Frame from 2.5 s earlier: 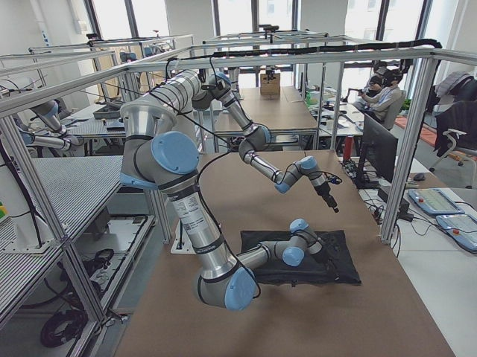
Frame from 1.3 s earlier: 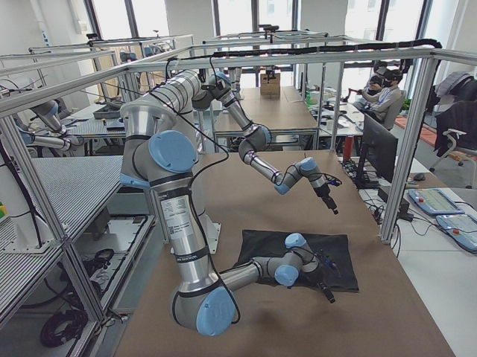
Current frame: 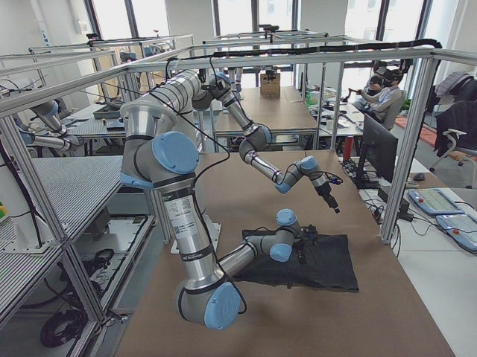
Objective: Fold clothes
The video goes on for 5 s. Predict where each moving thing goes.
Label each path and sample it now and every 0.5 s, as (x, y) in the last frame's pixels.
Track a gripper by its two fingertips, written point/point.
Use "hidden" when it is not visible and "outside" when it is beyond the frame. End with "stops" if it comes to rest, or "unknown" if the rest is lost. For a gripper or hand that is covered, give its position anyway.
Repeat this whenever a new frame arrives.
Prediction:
left gripper: (302, 264)/(306, 263) (291, 275)/(295, 272) (287, 280)/(290, 278) (279, 281)/(282, 278) (270, 281)/(274, 278) (263, 283)/(266, 280) (258, 284)/(262, 281) (254, 283)/(258, 280) (249, 282)/(252, 279) (241, 281)/(244, 278) (240, 279)/(243, 277)

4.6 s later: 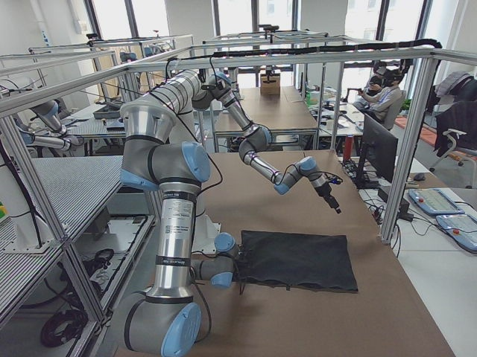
left gripper: (238, 281)/(242, 278) (241, 278)/(243, 276) (243, 275)/(245, 274) (246, 272)/(248, 272) (249, 270)/(250, 269) (250, 267)/(252, 267) (252, 265)/(254, 264) (254, 262)/(256, 261) stops
right gripper: (338, 213)/(341, 212) (338, 213)/(341, 212) (338, 213)/(341, 212) (338, 213)/(341, 212) (338, 213)/(341, 212) (322, 214)/(326, 212) (300, 214)/(304, 212) (277, 214)/(282, 213) (266, 217)/(270, 215) (260, 221)/(265, 219) (254, 225)/(259, 223)

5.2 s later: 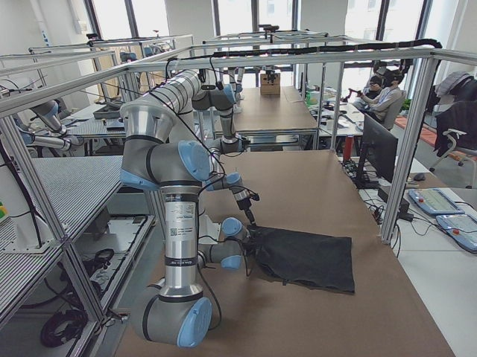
black garment: (302, 258) (302, 258) (302, 258) (301, 258) (293, 254) (282, 253) (277, 252) (283, 255) (287, 257) (291, 259) (294, 261)
left gripper: (255, 261)/(256, 260) (255, 261)/(256, 260) (255, 261)/(256, 260) (254, 260)/(255, 259) (248, 252)/(249, 252) (242, 247)/(243, 247) (242, 245)/(244, 244) (258, 247)/(259, 247) (270, 250)/(272, 249) (277, 252)/(278, 252) (284, 255)/(285, 254)
right gripper: (252, 227)/(256, 225) (251, 227)/(255, 225) (250, 226)/(253, 225) (249, 224)/(251, 224) (248, 213)/(250, 212) (247, 206)/(250, 206) (253, 202)/(255, 202) (275, 206)/(277, 204) (291, 209)/(293, 207) (296, 212)/(298, 211) (302, 216)/(304, 214)

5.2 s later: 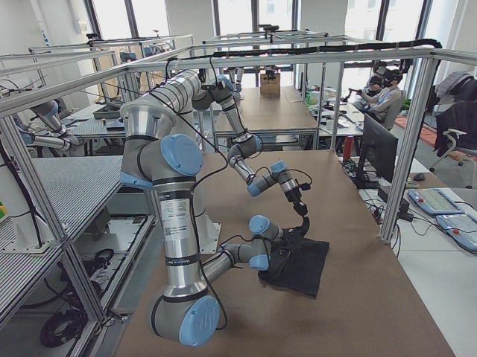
left gripper: (287, 256)/(288, 255) (286, 257)/(289, 254) (284, 255)/(288, 251) (286, 255)/(290, 250) (296, 263)/(301, 259) (307, 272)/(311, 268) (316, 281)/(320, 277) (322, 289)/(328, 287) (326, 295)/(332, 293) stops
right gripper: (304, 217)/(306, 216) (305, 220)/(310, 219) (306, 221)/(314, 220) stops

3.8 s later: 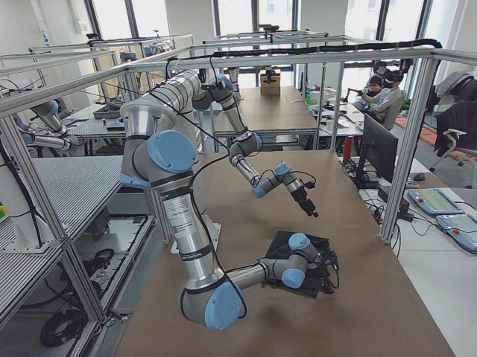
left gripper: (326, 295)/(332, 292) (326, 295)/(332, 293) (326, 296)/(332, 295) (325, 297)/(332, 295) (324, 297)/(330, 296) (322, 297)/(328, 295) (321, 294)/(326, 293) (320, 292)/(325, 290) (319, 288)/(323, 287) (322, 293)/(325, 292) (324, 299)/(328, 298)

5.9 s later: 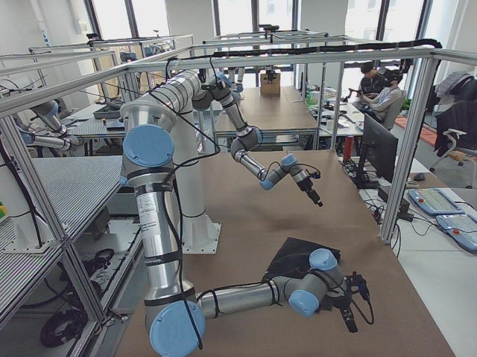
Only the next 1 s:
right gripper: (317, 205)/(322, 206) (306, 182)/(311, 184) (297, 162)/(301, 164)

